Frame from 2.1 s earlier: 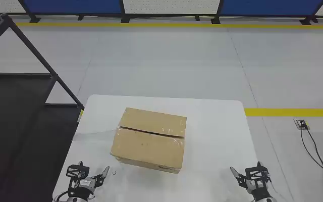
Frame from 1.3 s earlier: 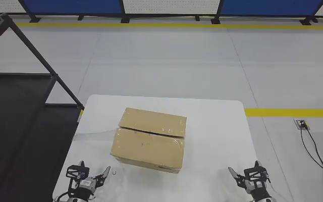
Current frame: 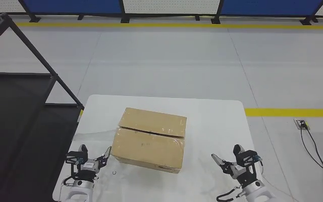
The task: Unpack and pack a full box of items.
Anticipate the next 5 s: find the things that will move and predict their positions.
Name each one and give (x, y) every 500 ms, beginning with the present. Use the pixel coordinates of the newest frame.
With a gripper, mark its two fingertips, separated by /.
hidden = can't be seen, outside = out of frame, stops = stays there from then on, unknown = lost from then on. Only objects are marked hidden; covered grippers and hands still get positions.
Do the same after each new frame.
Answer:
robot's left gripper: (81, 146)/(112, 148) (82, 145)/(112, 146) (97, 139)/(104, 139) (109, 136)/(109, 136) (113, 138)/(113, 138) (114, 141)/(114, 141) (103, 143)/(103, 143) (85, 146)/(104, 145) (66, 149)/(93, 144) (70, 148)/(97, 144) (74, 146)/(99, 143)
robot's right gripper: (211, 157)/(237, 146) (208, 157)/(234, 146) (214, 148)/(220, 146) (217, 148)/(217, 148) (217, 149)/(217, 149) (217, 146)/(217, 146) (213, 143)/(215, 141) (207, 150)/(226, 139) (202, 142)/(210, 134) (201, 139)/(205, 133) (203, 140)/(199, 134)

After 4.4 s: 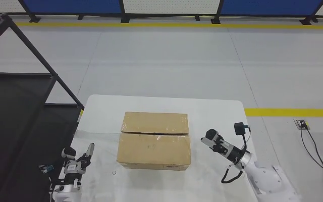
robot's left gripper: (67, 149)/(94, 144) (74, 146)/(98, 143) (76, 146)/(100, 144) (83, 147)/(105, 148) (85, 146)/(107, 146) (100, 149)/(119, 159) (109, 160)/(127, 180) (109, 160)/(128, 179) (110, 160)/(129, 180) (112, 161)/(130, 181) (113, 161)/(131, 181)
robot's right gripper: (201, 140)/(208, 133) (202, 140)/(199, 134) (203, 139)/(196, 134) (196, 140)/(191, 136) (196, 157)/(186, 143) outside/(185, 174) outside/(186, 175) (200, 184)/(189, 163) (193, 146)/(187, 150) (185, 125)/(182, 135) (181, 105)/(180, 115)

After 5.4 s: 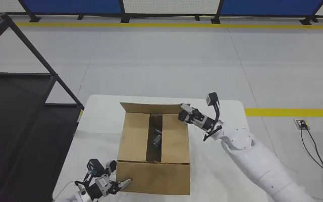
robot's left gripper: (113, 161)/(131, 181) (114, 163)/(133, 184) (114, 164)/(133, 185) (117, 165)/(135, 186) (118, 165)/(136, 186) (97, 157)/(115, 169) (94, 155)/(114, 161) (101, 154)/(122, 161) (95, 155)/(114, 160) (90, 154)/(108, 159) (89, 153)/(111, 165)
robot's right gripper: (182, 105)/(180, 115) (176, 91)/(177, 103) (171, 87)/(176, 102) (164, 94)/(174, 108) (162, 91)/(168, 104) (154, 106)/(159, 115) (151, 111)/(157, 121) (143, 122)/(153, 133) (139, 124)/(149, 135) (141, 118)/(144, 130) (131, 111)/(132, 122)

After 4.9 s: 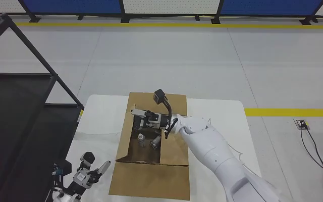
robot's left gripper: (88, 153)/(110, 163) (93, 147)/(118, 162) (91, 141)/(116, 150) (71, 148)/(96, 151) (71, 158)/(95, 158) (73, 161)/(96, 160) (75, 159)/(97, 159) (68, 155)/(92, 157) (64, 150)/(89, 164) (107, 137)/(132, 160) (147, 126)/(168, 143)
robot's right gripper: (132, 111)/(134, 123) (123, 113)/(125, 124) (120, 120)/(123, 128) (133, 113)/(134, 119) (153, 110)/(149, 117) (157, 111)/(152, 119) (157, 112)/(152, 119) (163, 114)/(156, 118) (172, 115)/(164, 118) (187, 131)/(178, 126) (206, 147)/(195, 141)

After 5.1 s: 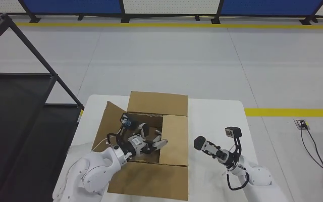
robot's left gripper: (146, 126)/(168, 143) (147, 131)/(164, 141) (158, 137)/(172, 142) (164, 140)/(175, 140) (167, 139)/(176, 142) (180, 138)/(192, 146) (196, 137)/(210, 143) (201, 143)/(220, 150) (202, 143)/(222, 149) (192, 125)/(209, 132) (138, 113)/(147, 123)
robot's right gripper: (206, 147)/(195, 141) (206, 150)/(195, 141) (216, 157)/(203, 146) (218, 160)/(205, 147) (219, 163)/(204, 149) (242, 175)/(220, 153) (275, 188)/(247, 163) (276, 188)/(250, 163) (271, 184)/(246, 161) (279, 176)/(254, 154) (264, 161)/(240, 136)

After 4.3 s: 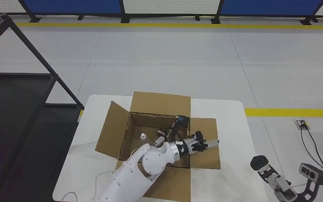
small clear bottle with white cap: (144, 140) (144, 140) (144, 140) (144, 140) (144, 140) (144, 140) hidden hidden hidden (216, 130) (244, 138)
robot's left gripper: (200, 136)/(219, 142) (164, 114)/(176, 123) (99, 125)/(101, 135) (52, 153)/(42, 162) (55, 160)/(39, 171) (60, 157)/(45, 160) (53, 159)/(35, 162) (58, 158)/(42, 160) (76, 153)/(67, 153) (84, 151)/(76, 151) (89, 151)/(84, 152)
robot's right gripper: (280, 180)/(254, 158) (282, 170)/(253, 144) (210, 140)/(203, 124) (148, 144)/(163, 130) (140, 146)/(159, 130) (137, 155)/(154, 133) (135, 150)/(151, 130) (137, 138)/(140, 133) (152, 131)/(157, 126) (231, 121)/(238, 120) (241, 136)/(247, 137)

